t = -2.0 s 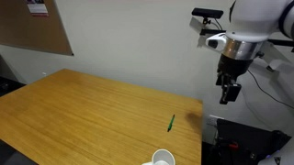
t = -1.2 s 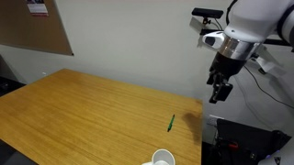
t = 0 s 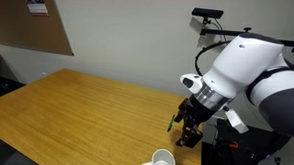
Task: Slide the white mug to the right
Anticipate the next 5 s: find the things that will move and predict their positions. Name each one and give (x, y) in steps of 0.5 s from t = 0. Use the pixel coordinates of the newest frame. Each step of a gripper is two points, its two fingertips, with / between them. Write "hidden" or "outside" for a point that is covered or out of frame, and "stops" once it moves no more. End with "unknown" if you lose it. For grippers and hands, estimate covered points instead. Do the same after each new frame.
white mug: (161, 162) (161, 162) (161, 162) (161, 162) (161, 162) (161, 162) (161, 162) (158, 161) (156, 155) (155, 149) (153, 142)
gripper: (176, 122)/(178, 143) (169, 133)/(171, 156) (164, 131)/(165, 152) (162, 135)/(163, 157) (161, 139)/(162, 160) (159, 142)/(160, 161) (158, 146)/(158, 160) (157, 151)/(157, 156) (157, 151)/(157, 153) (156, 141)/(156, 143) (155, 131)/(155, 133)

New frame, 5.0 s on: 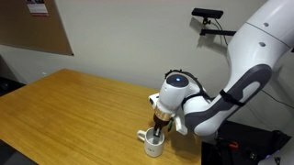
white mug: (153, 142) (151, 133) (151, 125) (153, 119) (156, 114) (158, 110) (161, 107) (163, 105) stops
gripper: (155, 131)/(155, 133) (154, 123)/(154, 124) (155, 117)/(154, 118) (157, 112)/(156, 113) (160, 108)/(160, 109) (163, 105)/(162, 106) (167, 102)/(166, 103) (168, 100)/(167, 101) (168, 93)/(164, 96) (167, 87)/(162, 89) (167, 82)/(162, 85)

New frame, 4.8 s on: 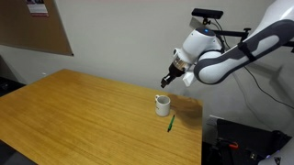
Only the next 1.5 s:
gripper: (167, 83)/(162, 86) (167, 81)/(162, 86) (173, 81)/(167, 91) (177, 80)/(173, 92)

